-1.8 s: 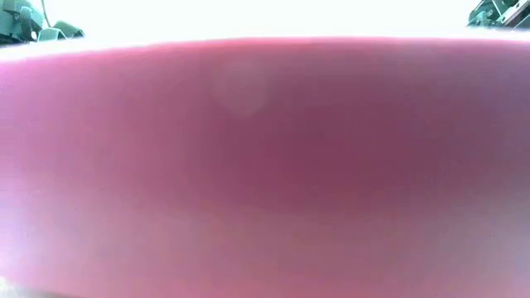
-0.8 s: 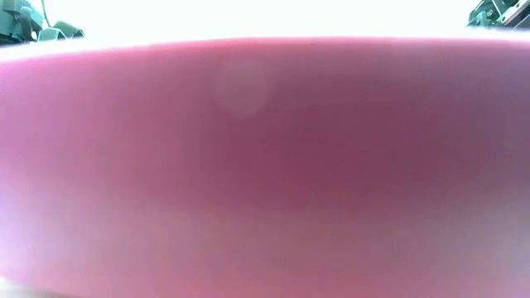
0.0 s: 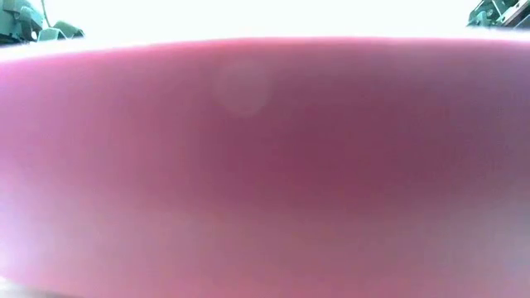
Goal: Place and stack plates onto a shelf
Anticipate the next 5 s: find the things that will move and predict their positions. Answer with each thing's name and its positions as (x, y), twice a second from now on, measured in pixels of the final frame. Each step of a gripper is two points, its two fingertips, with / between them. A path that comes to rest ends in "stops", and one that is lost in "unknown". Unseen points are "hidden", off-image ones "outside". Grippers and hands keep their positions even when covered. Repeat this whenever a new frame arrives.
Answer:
right gripper: (447, 58)/(464, 62) (447, 58)/(464, 62) (447, 58)/(464, 62) (445, 58)/(462, 62) (443, 58)/(460, 62) (435, 58)/(460, 62) (418, 49)/(449, 59) (397, 41)/(431, 54) (388, 46)/(416, 59) (378, 51)/(402, 63) (366, 57)/(384, 67)

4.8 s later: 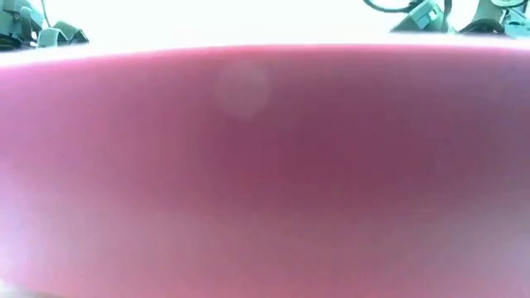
left gripper: (104, 70)/(87, 74) (104, 70)/(87, 74) (104, 70)/(87, 74) (104, 70)/(87, 74) (104, 70)/(87, 74) (104, 70)/(87, 74) (104, 70)/(87, 74) (120, 76)/(96, 80) (136, 82)/(105, 86) (152, 92)/(115, 96) (163, 114)/(128, 118)
right gripper: (373, 54)/(393, 66) (355, 63)/(370, 69) (352, 82)/(365, 86) (360, 108)/(372, 113) (360, 112)/(376, 116) (348, 83)/(373, 87) (369, 54)/(397, 62) (377, 51)/(402, 61) (386, 48)/(406, 59) (393, 46)/(410, 58) (393, 46)/(410, 58)

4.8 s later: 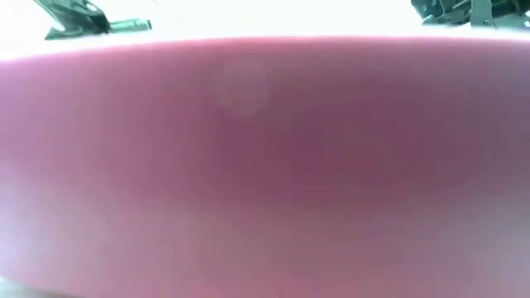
left gripper: (161, 108)/(124, 112) (166, 124)/(132, 128) (161, 132)/(145, 137) (161, 120)/(145, 124) (197, 109)/(182, 113) (233, 98)/(219, 102) (269, 87)/(257, 91) (277, 81)/(265, 85) (286, 74)/(273, 79) stops
right gripper: (393, 46)/(410, 58) (393, 46)/(410, 58) (393, 46)/(410, 58) (393, 46)/(410, 58) (389, 39)/(403, 57) (385, 32)/(396, 55) (381, 25)/(389, 54) (387, 25)/(395, 54) (393, 25)/(402, 54) stops

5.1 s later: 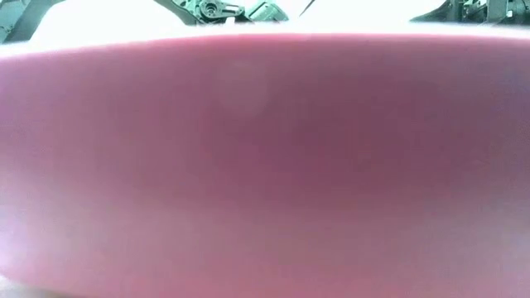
left gripper: (286, 74)/(273, 79) (286, 74)/(273, 79) (286, 74)/(273, 79) (288, 70)/(271, 81) (282, 69)/(259, 85) (253, 60)/(230, 77) (222, 50)/(203, 66) (207, 46)/(190, 62) stops
right gripper: (396, 25)/(404, 54) (396, 25)/(404, 54) (397, 25)/(405, 54) (397, 25)/(406, 54) (401, 26)/(410, 55) (406, 28)/(414, 57) (407, 29)/(416, 58) (402, 35)/(415, 60) (400, 61)/(424, 74) (399, 89)/(431, 98) (400, 109)/(433, 118)

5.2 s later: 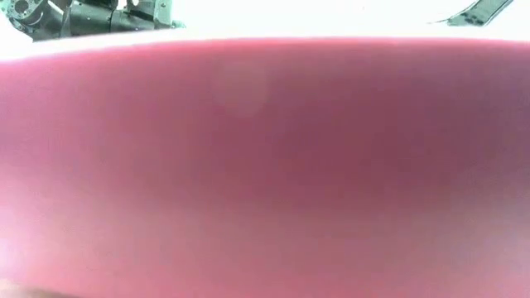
right gripper: (402, 116)/(435, 124) (413, 124)/(433, 128) (420, 116)/(432, 120) (416, 90)/(428, 94) (383, 67)/(395, 71) (347, 67)/(360, 71) (344, 79)/(358, 84) (341, 92)/(357, 96) (337, 93)/(360, 97) (348, 67)/(377, 74) outside

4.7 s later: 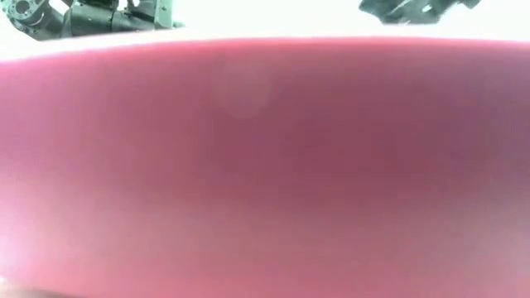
right gripper: (356, 54)/(385, 62) outside outside (364, 41)/(381, 50) (364, 41)/(381, 50) (364, 41)/(381, 50) (364, 41)/(381, 50) (364, 41)/(381, 50) (364, 41)/(381, 50) (365, 41)/(383, 50) (367, 39)/(389, 50)

